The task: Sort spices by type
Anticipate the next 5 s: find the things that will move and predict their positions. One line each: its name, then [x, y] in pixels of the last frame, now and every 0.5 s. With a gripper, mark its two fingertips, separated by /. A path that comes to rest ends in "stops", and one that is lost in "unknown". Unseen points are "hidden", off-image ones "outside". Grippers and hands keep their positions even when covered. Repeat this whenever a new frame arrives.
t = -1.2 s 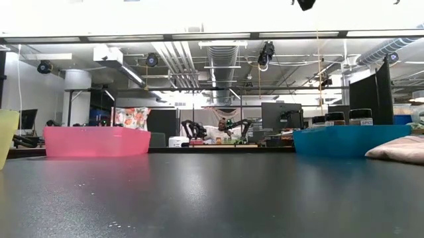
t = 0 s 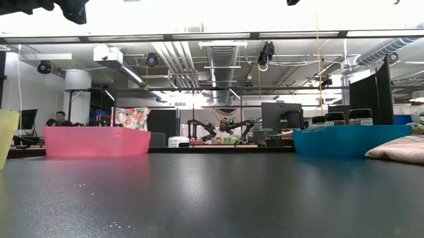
left gripper: outside [95, 2]/[79, 0] [91, 4]/[75, 0] [103, 31]/[88, 17] [107, 45]/[91, 35] [108, 48]/[92, 38] [108, 51]/[93, 41] stops
right gripper: outside outside outside [337, 7]/[355, 0] [340, 13]/[357, 3] [338, 24]/[356, 9] [335, 34]/[355, 15] [335, 38]/[354, 18] stops

